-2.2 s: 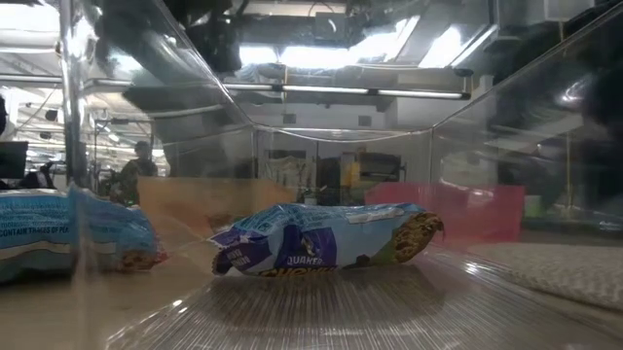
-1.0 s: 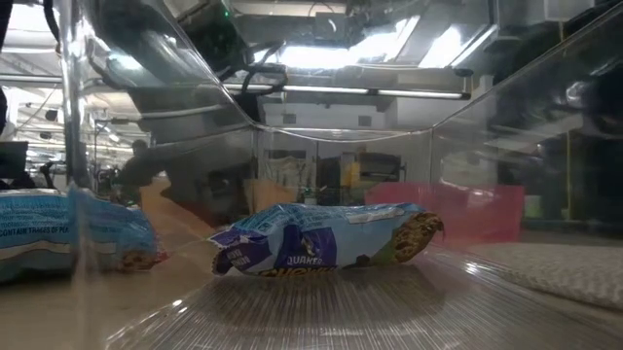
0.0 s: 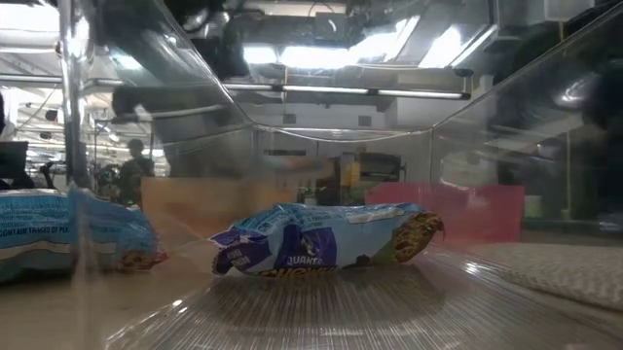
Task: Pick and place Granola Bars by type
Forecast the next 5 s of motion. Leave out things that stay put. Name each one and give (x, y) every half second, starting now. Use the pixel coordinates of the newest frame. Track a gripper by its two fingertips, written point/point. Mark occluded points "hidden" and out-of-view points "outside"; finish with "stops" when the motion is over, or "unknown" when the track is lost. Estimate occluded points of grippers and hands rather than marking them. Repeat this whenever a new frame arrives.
robot's left gripper: (238, 176)/(236, 176) (232, 104)/(232, 104) (224, 127)/(225, 127) (217, 171)/(217, 172) (210, 202)/(211, 203) (209, 206)/(210, 208) (202, 200)/(205, 204) (192, 134)/(196, 132) (183, 18)/(179, 2) outside (119, 15)/outside

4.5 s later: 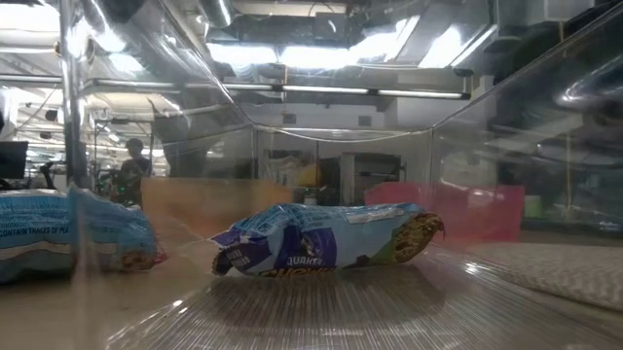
robot's left gripper: outside (118, 20)/outside (95, 120)/(85, 109) (74, 163)/(60, 160) (53, 204)/(40, 205) (64, 225)/(54, 235) (62, 235)/(55, 243) (72, 210)/(70, 211) (135, 81)/(133, 77) outside outside

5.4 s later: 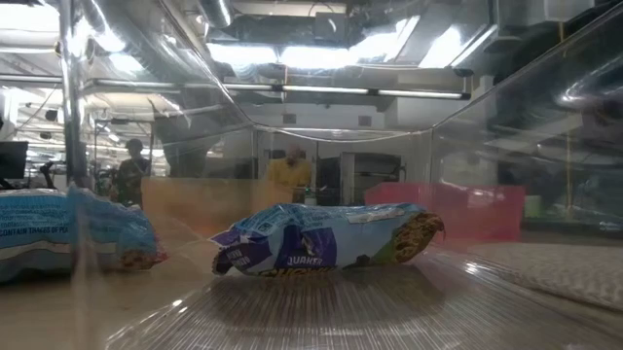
dark-wrapped granola bar: hidden (307, 12) (326, 66) (343, 148) hidden hidden hidden hidden hidden hidden hidden
robot's left gripper: outside (335, 9)/(333, 1) (363, 85)/(361, 80) (365, 174)/(363, 172) (361, 187)/(354, 184) (358, 60)/(350, 46) outside outside (138, 56)/(121, 47) (98, 137)/(74, 132) (81, 184)/(35, 177)

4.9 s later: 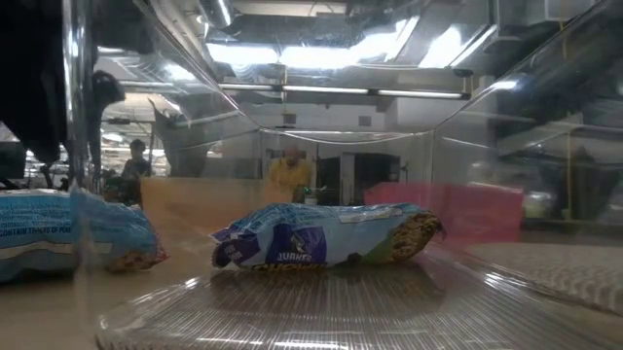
light blue granola bar: hidden hidden hidden hidden (81, 146) (125, 40) hidden (248, 19) (248, 60) (244, 80) (237, 119)
robot's left gripper: (91, 171)/(54, 163) (43, 231)/outside (33, 242)/outside (15, 240)/(5, 239) (71, 167)/(62, 162) (143, 65)/(136, 59) outside (259, 18)/(259, 17) (259, 63)/(260, 62) (249, 79)/(251, 79) (242, 115)/(244, 115)

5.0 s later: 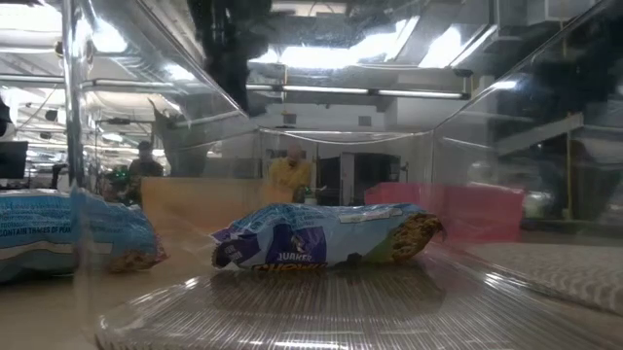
robot's left gripper: (242, 115)/(244, 115) (230, 156)/(232, 157) (214, 183)/(215, 183) (210, 193)/(211, 194) (213, 191)/(217, 192) (209, 178)/(214, 177) (214, 142)/(212, 134) (197, 62)/(185, 38) outside outside outside

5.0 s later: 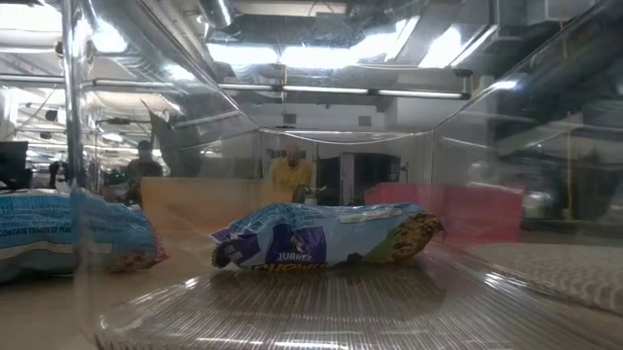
blue granola bar with red end: (74, 235) (74, 235) (76, 242) (78, 248) (78, 232) (80, 148) (115, 58) (195, 37) (247, 52) (304, 59) (365, 57)
robot's left gripper: outside outside (28, 215)/outside (20, 283)/outside outside (60, 175)/(51, 176) (132, 57)/(128, 52) (195, 56)/(194, 52) (259, 60)/(259, 58) (309, 73)/(309, 71) (377, 64)/(378, 63)

